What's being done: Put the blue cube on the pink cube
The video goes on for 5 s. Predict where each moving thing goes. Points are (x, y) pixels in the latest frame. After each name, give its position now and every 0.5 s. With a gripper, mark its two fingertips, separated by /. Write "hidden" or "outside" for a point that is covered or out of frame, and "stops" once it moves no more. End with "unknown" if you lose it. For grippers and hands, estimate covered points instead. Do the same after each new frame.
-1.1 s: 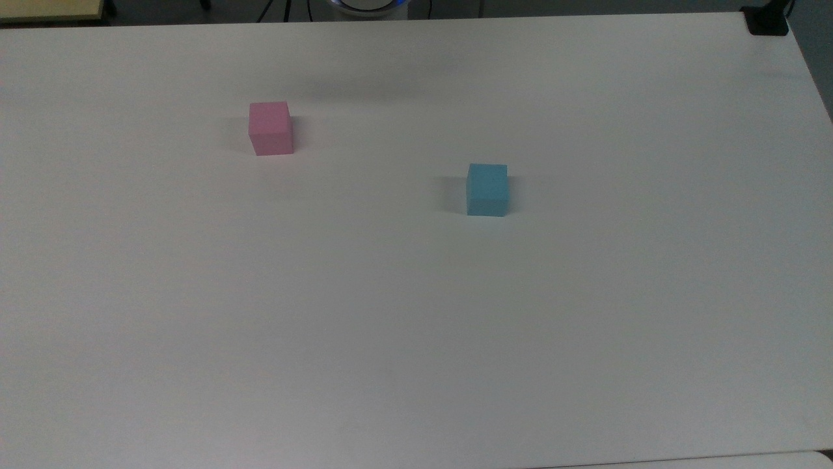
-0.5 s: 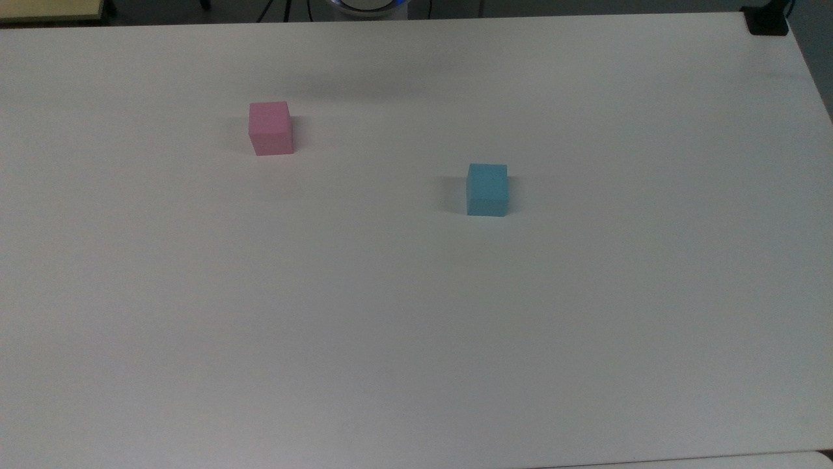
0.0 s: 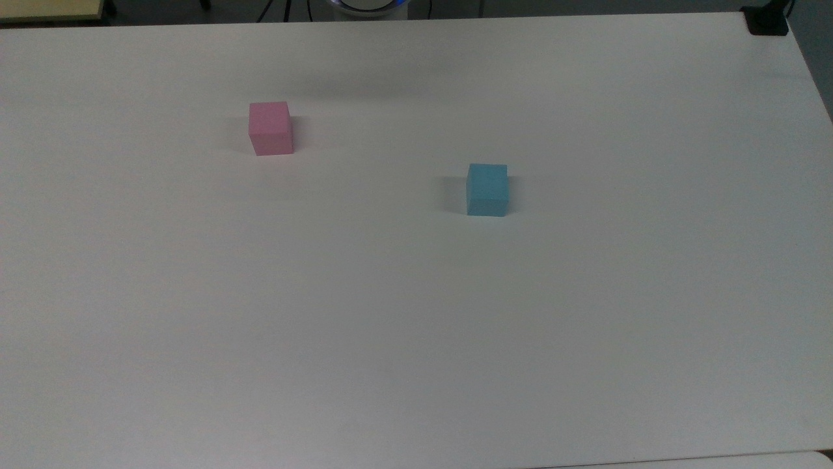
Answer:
blue cube: (487, 190) (487, 190) (487, 190) (487, 190) (487, 190) (487, 190) (468, 181) (401, 145) (292, 101) (270, 98) (263, 103)
black robot gripper: outside outside (316, 22)/(392, 12) (399, 97)/(466, 90) (453, 163)/(514, 162) (453, 185)/(511, 192) (449, 182)/(489, 184) (380, 144)/(421, 148) (269, 98)/(312, 104) (246, 96)/(289, 102) (237, 101)/(282, 106)

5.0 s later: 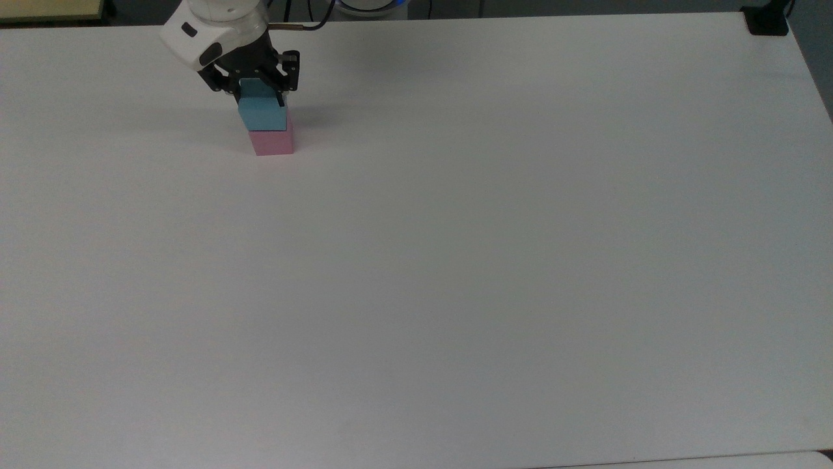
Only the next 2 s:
black robot gripper: (238, 102)/(282, 107) (221, 98)/(282, 99) (202, 29)/(274, 37) outside outside

